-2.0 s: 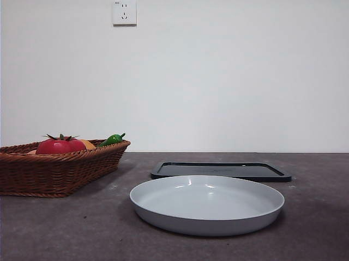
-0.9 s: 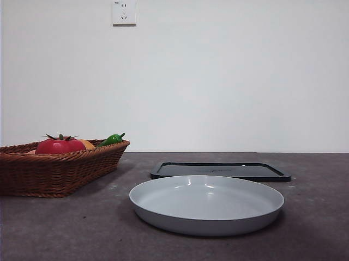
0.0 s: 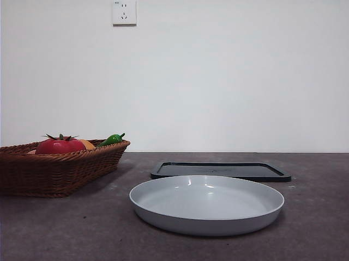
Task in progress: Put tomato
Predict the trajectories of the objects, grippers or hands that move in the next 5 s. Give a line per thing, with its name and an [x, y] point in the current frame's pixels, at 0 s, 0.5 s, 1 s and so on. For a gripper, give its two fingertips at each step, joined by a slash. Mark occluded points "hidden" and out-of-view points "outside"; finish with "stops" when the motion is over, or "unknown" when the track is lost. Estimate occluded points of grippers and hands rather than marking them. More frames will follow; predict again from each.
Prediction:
red tomato: [61, 161] [61, 161] [61, 161] [61, 161] [61, 161] [61, 161] [76, 150] [128, 110] [178, 130] [199, 169] [204, 179]
left gripper: outside outside outside [75, 96]/[39, 104] [85, 132]/[52, 134] [85, 147]/[53, 147] [99, 142]/[65, 142] [149, 97]/[115, 104] [200, 117]/[164, 122] [222, 159]/[186, 157] [230, 172]/[190, 167]

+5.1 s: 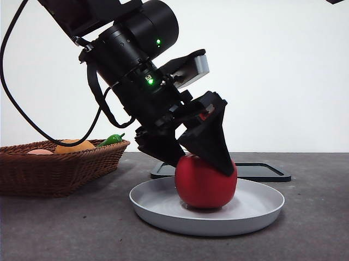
red tomato: [206, 181] [201, 178] [201, 178] [202, 178] [202, 178] [202, 178] [205, 178] [201, 139] [204, 117] [216, 134] [219, 153]
left gripper: [231, 173]/[190, 169] [223, 149]/[184, 152] [146, 33]/[111, 56] [65, 0]/[32, 43] [57, 0]/[23, 28] stops
right gripper: [298, 0]/[329, 2] [298, 0]/[329, 2] [299, 0]/[329, 7] [279, 4]/[308, 28] [230, 46]/[260, 76] [190, 125]/[230, 137] [182, 170]/[228, 167] [179, 143]/[222, 139] [185, 121]/[220, 119] [200, 138]/[230, 136] [204, 158]/[233, 155]

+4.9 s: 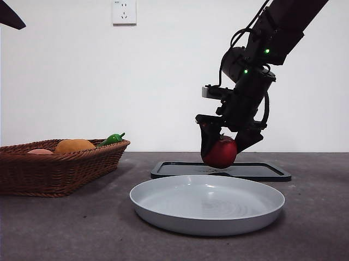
left gripper: [57, 0]/[23, 28] [57, 0]/[23, 28] [57, 0]/[23, 28] [57, 0]/[23, 28] [57, 0]/[23, 28] [57, 0]/[23, 28] [57, 0]/[23, 28] [57, 0]/[23, 28] [59, 0]/[26, 22] [65, 0]/[31, 6] [67, 0]/[33, 1]
right gripper: [203, 157]/[233, 154] [204, 160]/[234, 157] [202, 162]/[236, 162] [205, 124]/[241, 128] [214, 65]/[252, 74] [243, 13]/[284, 32] [295, 0]/[327, 12] [301, 0]/[332, 30] [297, 0]/[328, 30] [284, 0]/[315, 13] [276, 0]/[306, 3]

